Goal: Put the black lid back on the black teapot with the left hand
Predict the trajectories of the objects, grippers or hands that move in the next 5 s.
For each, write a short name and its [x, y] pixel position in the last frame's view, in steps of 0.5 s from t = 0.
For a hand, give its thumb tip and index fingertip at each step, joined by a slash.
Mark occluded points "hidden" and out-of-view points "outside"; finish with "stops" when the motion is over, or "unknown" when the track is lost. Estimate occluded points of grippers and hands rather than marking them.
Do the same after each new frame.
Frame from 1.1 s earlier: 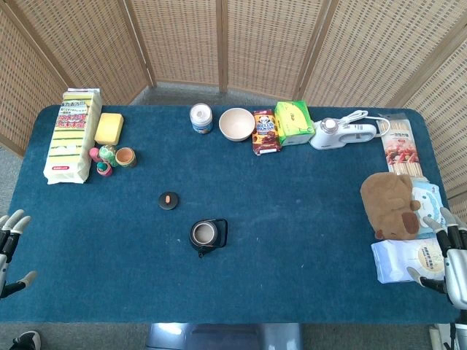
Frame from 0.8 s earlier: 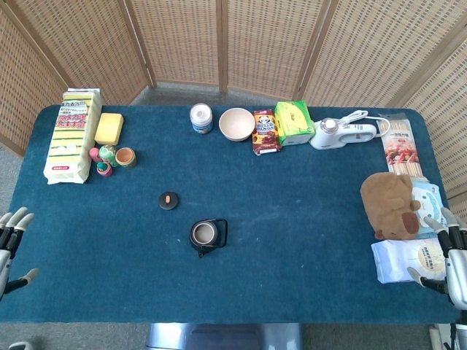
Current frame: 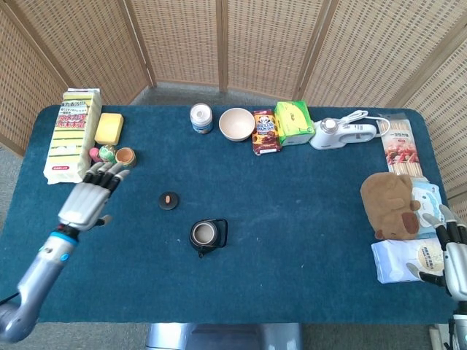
black lid with orange knob: [169, 201] [169, 201] [169, 201] [169, 201] [168, 201] [167, 200] [169, 198] [175, 208] [188, 226] [199, 233] [203, 233]
left robot hand: [110, 217]/[128, 171] [136, 211]/[158, 172] [161, 202]/[171, 177] [166, 200]/[176, 184] [167, 200]/[177, 188] [167, 199]/[177, 188] [169, 196]/[178, 185] [175, 204]/[185, 191] [188, 222]/[199, 212] [200, 230]/[211, 221] [203, 229]/[215, 221]

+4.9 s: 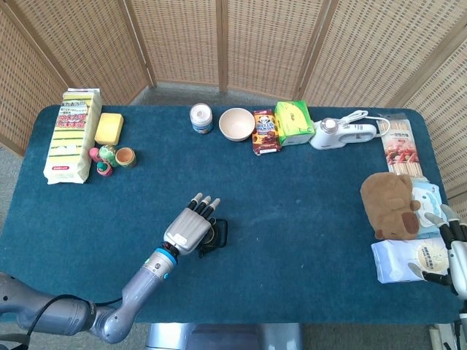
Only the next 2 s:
left robot hand: [203, 230]/[214, 221] [205, 229]/[217, 220] [202, 230]/[215, 218] [193, 228]/[208, 212] [137, 223]/[155, 181]

